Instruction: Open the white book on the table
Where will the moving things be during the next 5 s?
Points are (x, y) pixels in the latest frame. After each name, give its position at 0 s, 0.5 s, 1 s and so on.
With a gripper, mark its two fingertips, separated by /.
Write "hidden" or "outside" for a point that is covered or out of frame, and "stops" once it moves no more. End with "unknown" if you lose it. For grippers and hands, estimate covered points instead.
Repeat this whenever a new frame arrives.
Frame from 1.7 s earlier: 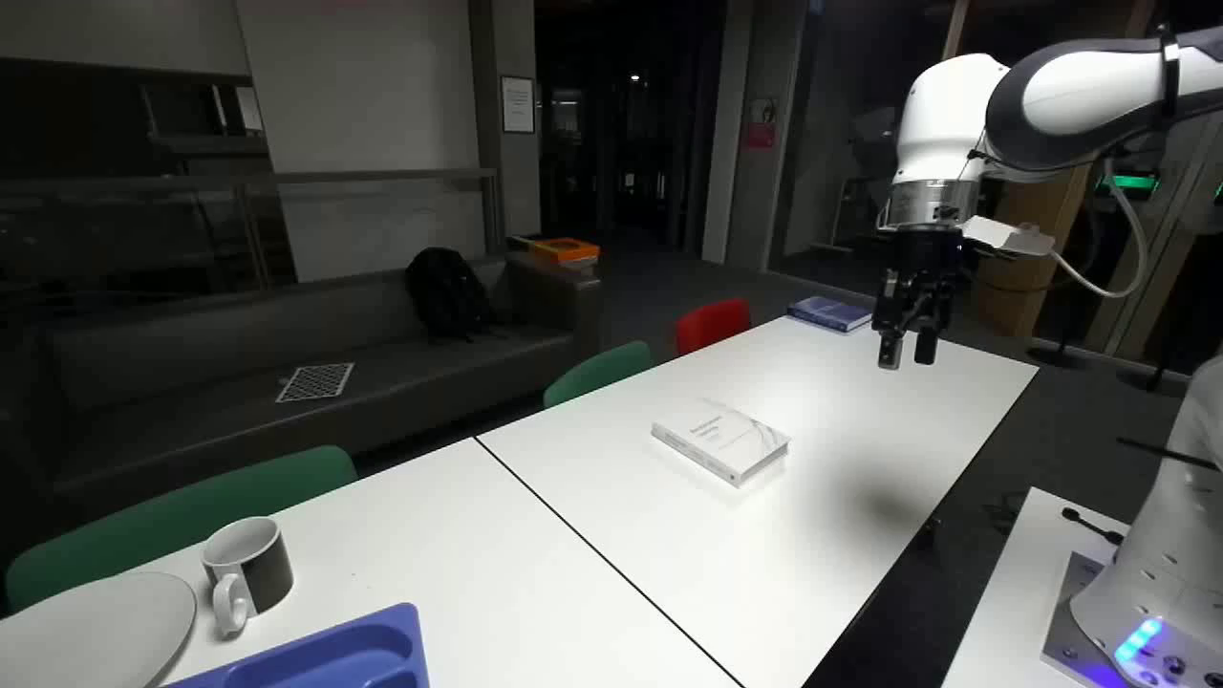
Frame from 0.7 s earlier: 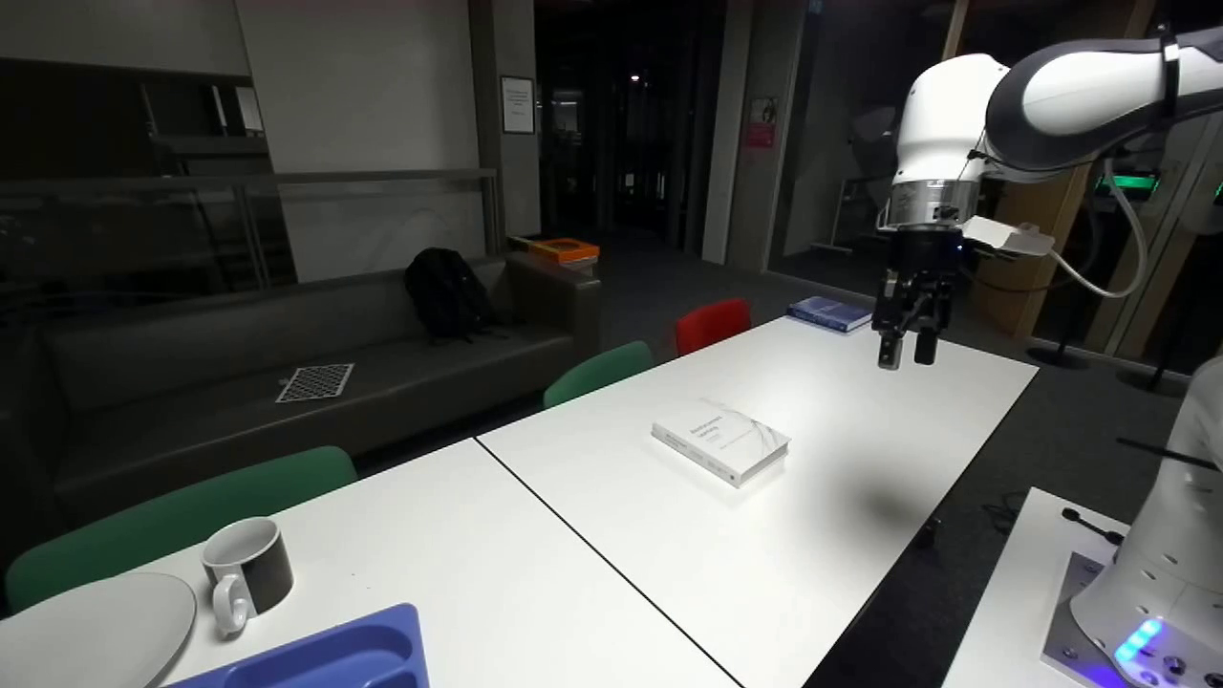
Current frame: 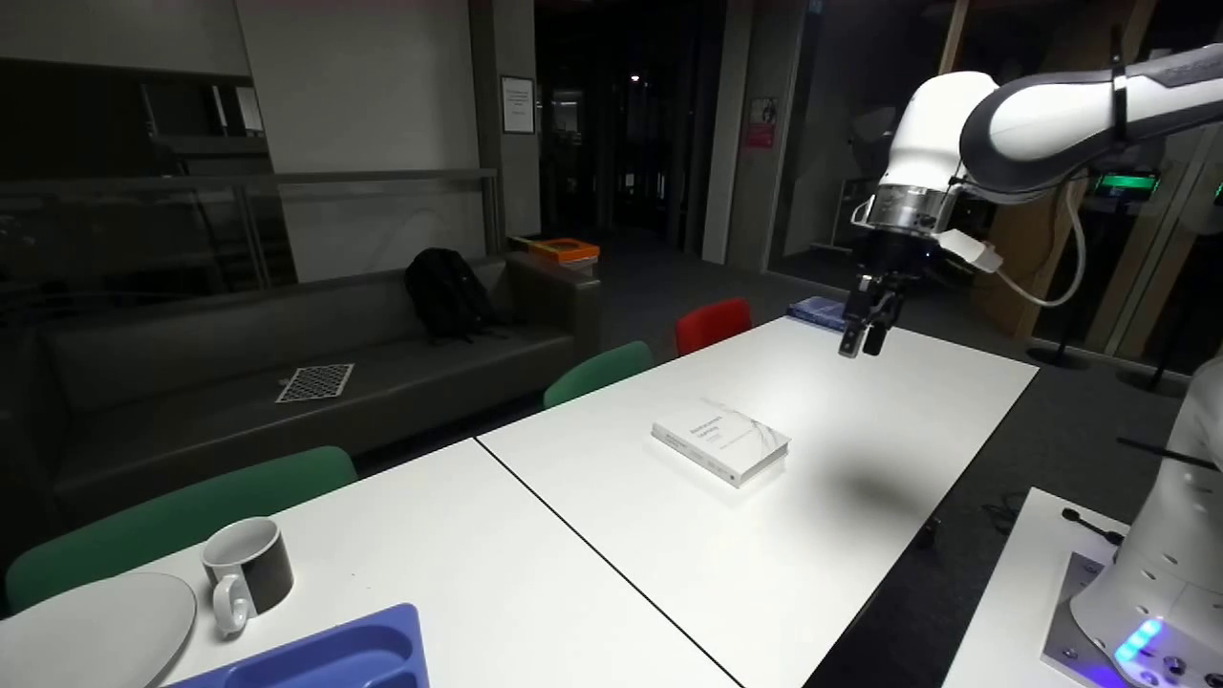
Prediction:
gripper: (868, 353)/(845, 355) (847, 341)/(828, 340) (813, 324)/(790, 326) (808, 338)/(783, 343) (816, 344)/(788, 345) (814, 347)/(786, 348) (807, 351)/(779, 351) (792, 367)/(765, 369) (780, 379)/(752, 381) stops

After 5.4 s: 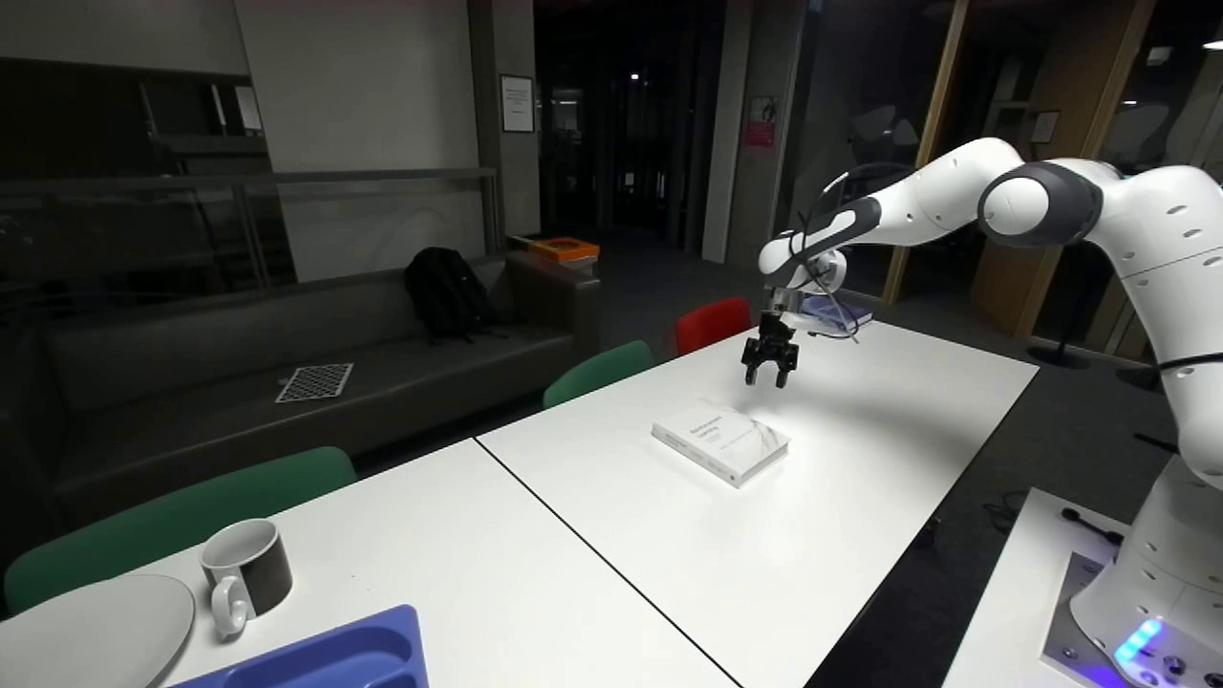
gripper: (780, 388)/(752, 386) (780, 388)/(752, 387) (776, 392)/(752, 392) (771, 406)/(749, 407) (765, 412)/(743, 411) (763, 412)/(742, 411) (754, 416)/(734, 416) (746, 418)/(728, 418) (745, 417)/(726, 415) (738, 408)/(718, 402) (731, 401)/(706, 392)

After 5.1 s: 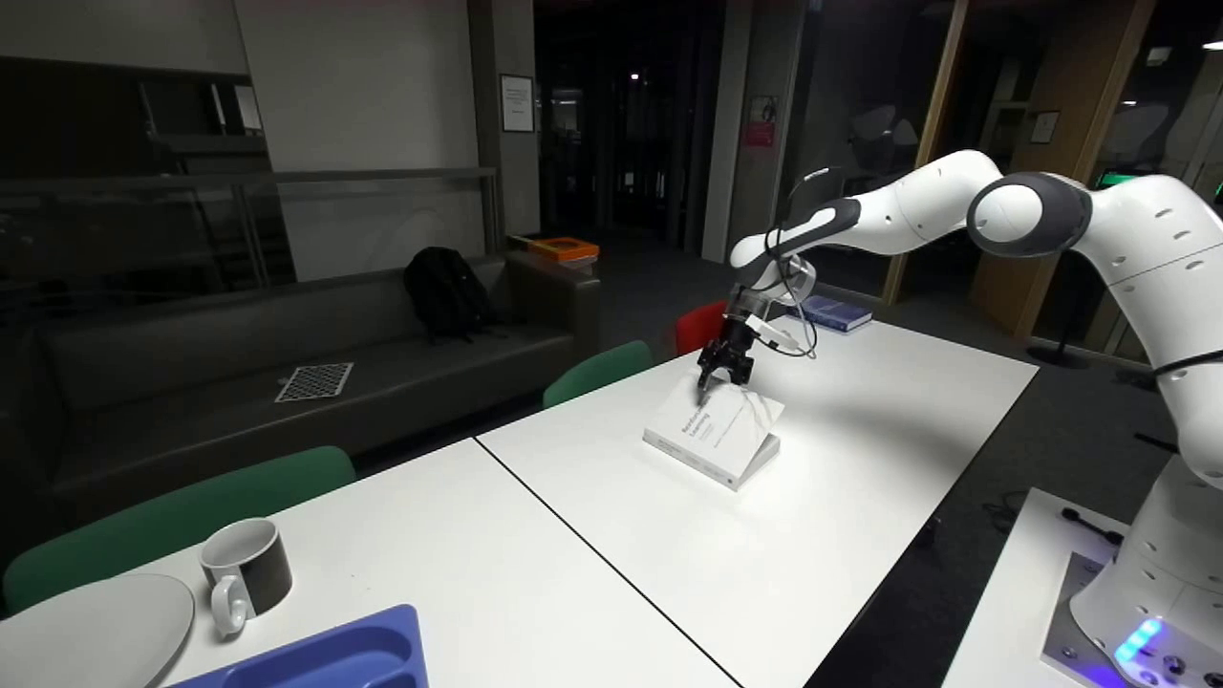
white book: (715, 430) (713, 426) (711, 422) (706, 425) (703, 430) (701, 439) (696, 443) (690, 449) stops
gripper: (729, 400)/(704, 392) (722, 398)/(693, 389) (716, 398)/(685, 389) (711, 405)/(679, 398) (705, 420)/(673, 416) (698, 436)/(665, 433) (695, 458)/(662, 457) (689, 479)/(656, 479) (683, 485)/(649, 486) (672, 485)/(639, 493) (652, 455)/(619, 467)

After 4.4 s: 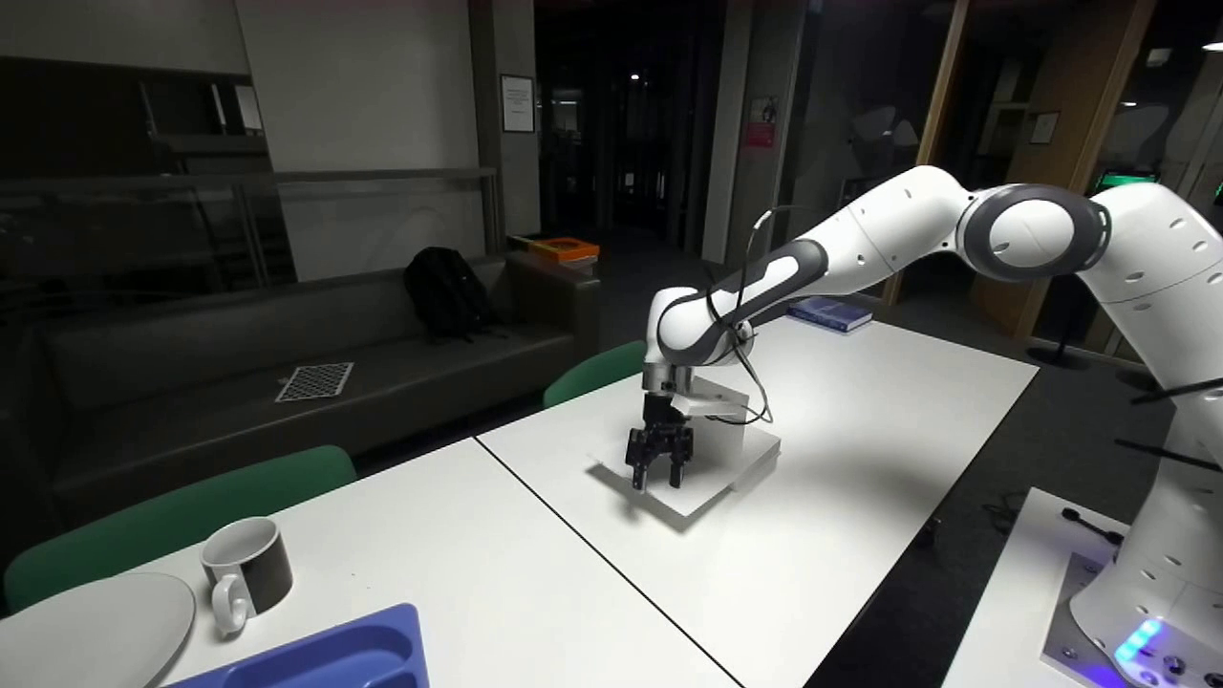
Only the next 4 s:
gripper: (675, 486)/(641, 492) (657, 465)/(623, 476) (645, 406)/(610, 414) (678, 358)/(641, 360) (732, 356)/(694, 357) (792, 374)/(754, 381) (821, 382)/(794, 395) (819, 381)/(805, 394) (811, 380)/(804, 390)

